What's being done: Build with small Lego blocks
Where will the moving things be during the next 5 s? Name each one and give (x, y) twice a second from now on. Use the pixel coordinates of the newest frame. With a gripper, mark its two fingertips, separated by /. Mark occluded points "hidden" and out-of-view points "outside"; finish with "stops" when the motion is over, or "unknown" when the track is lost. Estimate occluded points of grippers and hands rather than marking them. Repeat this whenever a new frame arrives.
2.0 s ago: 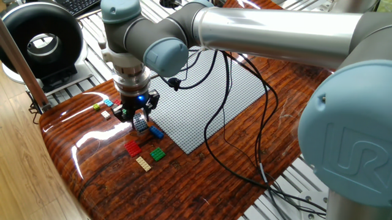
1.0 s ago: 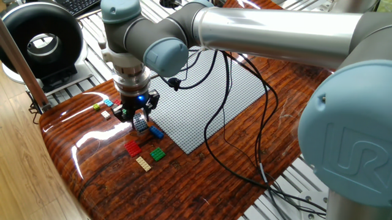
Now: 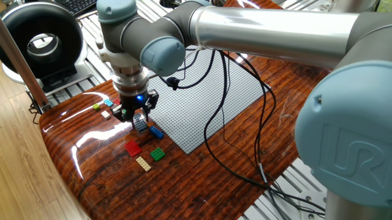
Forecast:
black Lego plate: (140, 123) (139, 123) (139, 123) (138, 123) (138, 123) (138, 123) (138, 123) (143, 112) (144, 115) (145, 118) (159, 108)
gripper: (133, 123)/(146, 117) (134, 122)/(144, 118) (140, 120)/(140, 120) (140, 121)/(141, 120) (143, 115)/(143, 115) (141, 112)/(141, 111) (143, 110)/(143, 109) (144, 113)/(145, 113) (145, 116)/(145, 116) (146, 115)/(147, 115) (158, 106)/(158, 106)

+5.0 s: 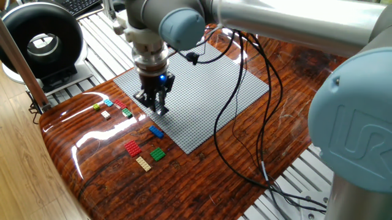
black Lego plate: (159, 108) (164, 103) (164, 103) (164, 103) (164, 103) (168, 93) (168, 91) stops
gripper: (157, 107)/(157, 106) (164, 101)/(164, 100) (170, 97)/(170, 97) (174, 95)/(174, 95) (173, 93)/(173, 93) (168, 89)/(168, 89) (167, 88)/(167, 88) (168, 88)/(168, 88) (165, 91)/(171, 87) stops

